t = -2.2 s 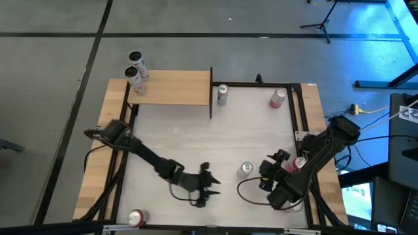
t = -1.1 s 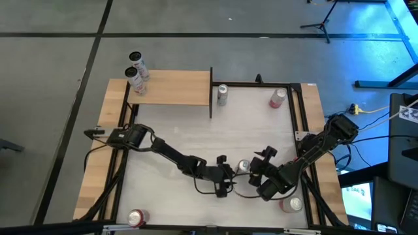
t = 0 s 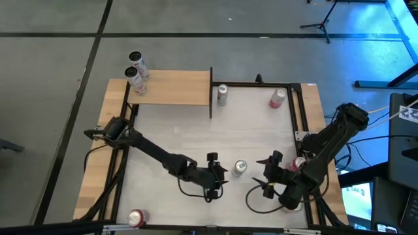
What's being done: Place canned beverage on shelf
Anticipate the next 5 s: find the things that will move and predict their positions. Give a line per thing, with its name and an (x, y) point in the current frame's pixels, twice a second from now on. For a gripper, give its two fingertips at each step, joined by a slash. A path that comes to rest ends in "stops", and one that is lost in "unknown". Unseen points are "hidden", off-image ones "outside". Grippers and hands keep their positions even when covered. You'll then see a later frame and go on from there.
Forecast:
slim silver and blue can: (239, 168) (239, 168) (239, 168) (239, 168) (239, 168) (239, 168) (238, 169) (234, 167) (218, 156) (202, 145) (198, 145)
robot's left gripper: (228, 171)/(228, 180) (237, 168)/(237, 177) (238, 171)/(237, 185) (238, 169)/(237, 190) (238, 156)/(240, 174) (245, 156)/(247, 174) (242, 156)/(244, 174) (243, 163)/(243, 173) (230, 160)/(230, 171) (207, 137)/(207, 149) (191, 113)/(193, 125)
robot's right gripper: (252, 177)/(256, 162) (251, 164)/(257, 149) (249, 165)/(256, 150) (249, 167)/(255, 151) (248, 167)/(255, 151) (248, 167)/(255, 151) (248, 169)/(254, 152) (248, 169)/(254, 153) (248, 170)/(254, 154) (248, 170)/(254, 154) (249, 167)/(255, 151)

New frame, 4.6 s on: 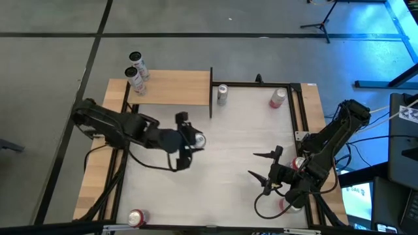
slim silver and blue can: (199, 142) (198, 145) (197, 148) (195, 153) (193, 158) (191, 160) (191, 160) hidden hidden hidden hidden
robot's left gripper: (202, 133)/(203, 145) (191, 113)/(193, 125) (201, 141)/(200, 152) (198, 151)/(197, 161) (196, 154)/(195, 164) (197, 152)/(195, 165) (197, 148)/(196, 166) (197, 144)/(198, 162) (192, 147)/(197, 164) (189, 147)/(194, 164) (189, 149)/(193, 165)
robot's right gripper: (248, 170)/(254, 154) (249, 164)/(256, 148) (244, 144)/(251, 131) (242, 141)/(248, 128) (238, 144)/(244, 130) stops

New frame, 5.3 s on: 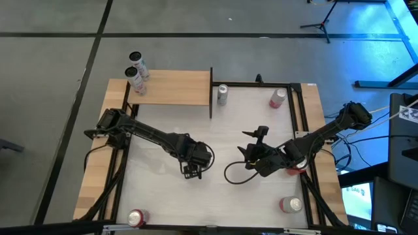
slim silver and blue can: hidden hidden hidden (170, 89) (167, 82) (162, 76) (159, 74) (156, 74) stops
robot's left gripper: (190, 151)/(193, 164) (189, 150)/(191, 160) (184, 121)/(187, 131) (171, 91)/(176, 101) (160, 73)/(165, 81) (160, 69)/(164, 78) (154, 66)/(158, 73) (152, 70)/(156, 78) (152, 68)/(157, 77) (151, 66)/(157, 78) (149, 61)/(156, 73)
robot's right gripper: (238, 146)/(243, 132) (238, 146)/(243, 132) (238, 146)/(243, 132) (239, 146)/(243, 132) (238, 144)/(242, 130) (234, 145)/(236, 130) (231, 149)/(231, 134) stops

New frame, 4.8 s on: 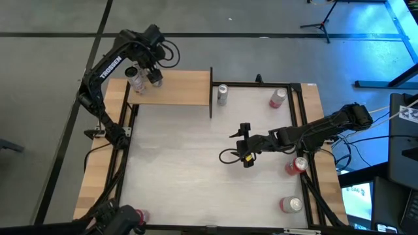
slim silver can: (222, 95) (222, 95) (222, 95) (222, 95) (222, 95) (222, 95) (222, 95) (224, 99) (226, 103) (228, 107) (221, 131)
robot's left gripper: (149, 64)/(156, 76) (154, 60)/(161, 73) (166, 71)/(171, 85) (170, 77)/(176, 90) (195, 101)/(198, 116) (204, 129)/(205, 143) (209, 141)/(211, 154) (209, 140)/(211, 153) (209, 140)/(211, 153) (209, 142)/(211, 155) (210, 147)/(210, 161)
robot's right gripper: (231, 152)/(230, 137) (231, 152)/(230, 137) (231, 152)/(230, 137) (231, 152)/(230, 137) (236, 144)/(236, 130) (240, 116)/(245, 104) (228, 100)/(234, 88) (218, 92)/(225, 82) (218, 93)/(223, 86) (224, 102)/(227, 94) (220, 145)/(217, 136)

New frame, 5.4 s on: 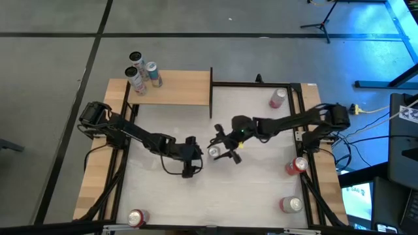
robot's left gripper: (203, 154)/(202, 167) (202, 153)/(202, 166) (202, 152)/(203, 165) (205, 146)/(205, 159) (207, 150)/(207, 164) (207, 155)/(206, 169) (205, 149)/(206, 163) (208, 150)/(208, 163) (208, 153)/(207, 166) (207, 144)/(208, 158) (216, 136)/(219, 149)
robot's right gripper: (213, 157)/(208, 148) (211, 160)/(206, 151) (217, 154)/(211, 139) (226, 169)/(220, 157) (220, 169)/(215, 157) (222, 161)/(219, 148) (227, 165)/(222, 153) (220, 166)/(215, 154) (223, 160)/(220, 148) (234, 161)/(231, 148) (236, 163)/(232, 151)

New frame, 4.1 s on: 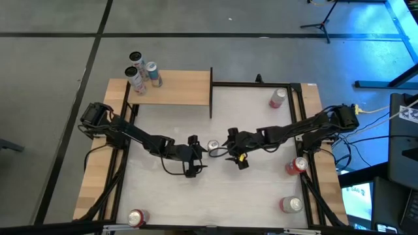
slim silver can: (213, 148) (212, 147) (212, 145) hidden hidden hidden hidden hidden hidden (154, 95) (153, 89)
robot's left gripper: (208, 153)/(207, 166) (209, 142)/(210, 156) (217, 137)/(220, 150) (218, 136)/(222, 150) (213, 139)/(217, 151) (214, 140)/(217, 152) (214, 143)/(215, 152) (194, 127)/(196, 136) (164, 103)/(168, 112) (153, 87)/(156, 96) (152, 83)/(155, 91)
robot's right gripper: (225, 159)/(222, 146) (234, 162)/(230, 150) (236, 163)/(233, 151) (237, 164)/(233, 152) (237, 164)/(233, 152) (237, 164)/(233, 152) (237, 164)/(233, 152) (237, 164)/(234, 153) (237, 164)/(233, 153) (232, 164)/(229, 152) (232, 165)/(229, 153)

